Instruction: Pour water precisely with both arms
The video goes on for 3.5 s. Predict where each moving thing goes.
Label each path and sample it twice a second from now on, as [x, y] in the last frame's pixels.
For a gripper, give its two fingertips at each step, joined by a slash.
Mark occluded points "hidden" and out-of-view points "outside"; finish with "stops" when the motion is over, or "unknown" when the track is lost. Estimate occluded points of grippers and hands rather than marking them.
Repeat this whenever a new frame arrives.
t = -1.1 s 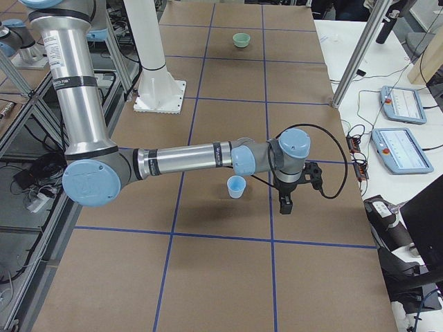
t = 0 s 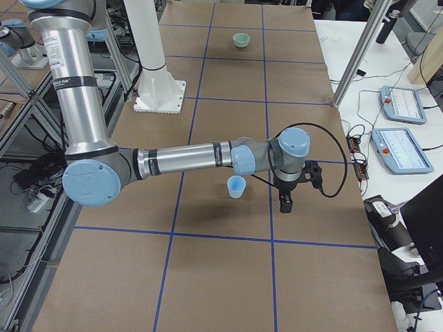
robot's right gripper: [279, 188]/[283, 210] [276, 191]/[280, 213] [276, 188]/[279, 210] [272, 182]/[275, 204] [270, 179]/[273, 201] [269, 182]/[272, 203] [267, 185]/[269, 207] [266, 185]/[269, 207]

